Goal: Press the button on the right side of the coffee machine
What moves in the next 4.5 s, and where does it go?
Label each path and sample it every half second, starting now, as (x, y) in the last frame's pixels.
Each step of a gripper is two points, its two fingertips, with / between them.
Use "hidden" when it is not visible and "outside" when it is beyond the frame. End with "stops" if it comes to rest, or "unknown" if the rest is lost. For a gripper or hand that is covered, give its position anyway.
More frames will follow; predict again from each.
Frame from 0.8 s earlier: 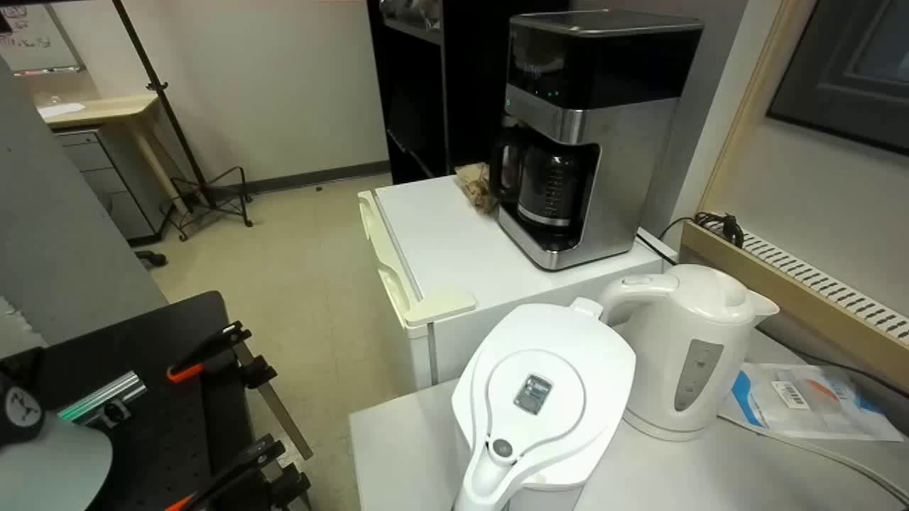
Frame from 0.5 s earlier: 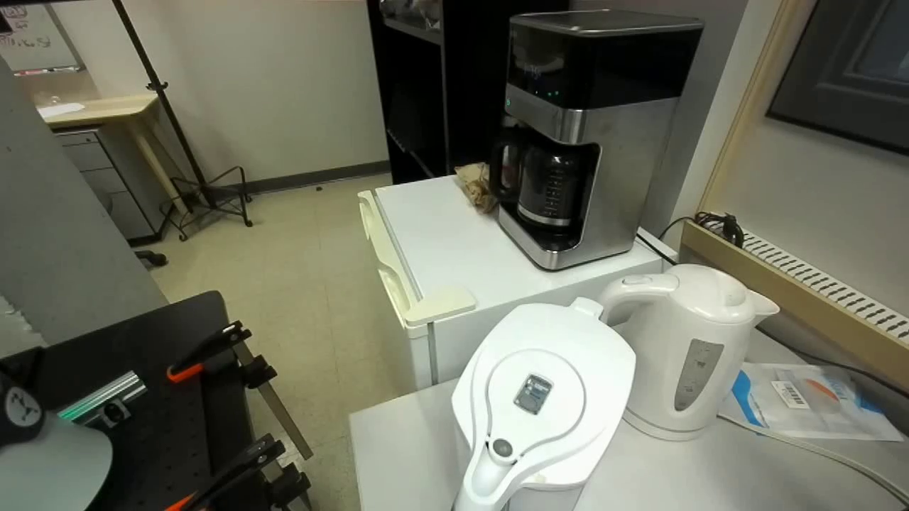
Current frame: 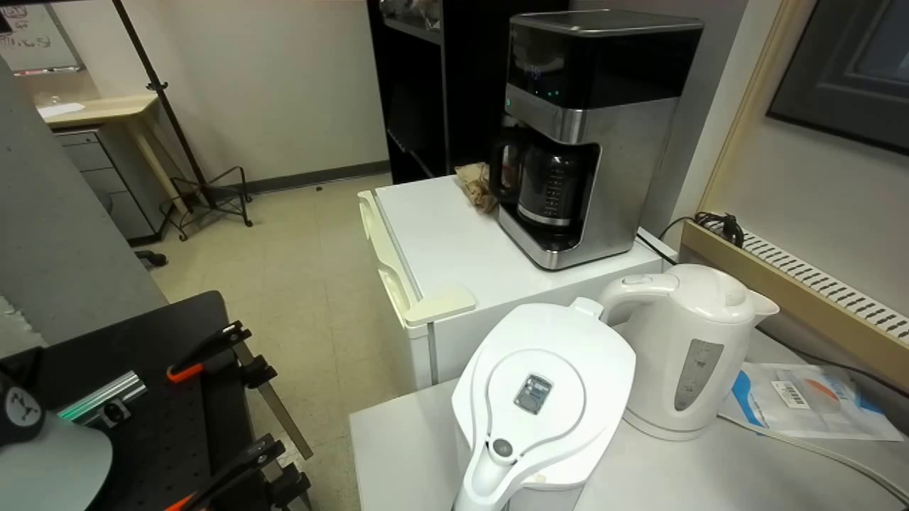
gripper: outside outside/(274, 13) (394, 53)/(371, 68) (447, 74)/(447, 74) (483, 86)/(482, 86) (507, 99)/(507, 99) (528, 107)/(528, 107) (540, 117)/(539, 117) stops

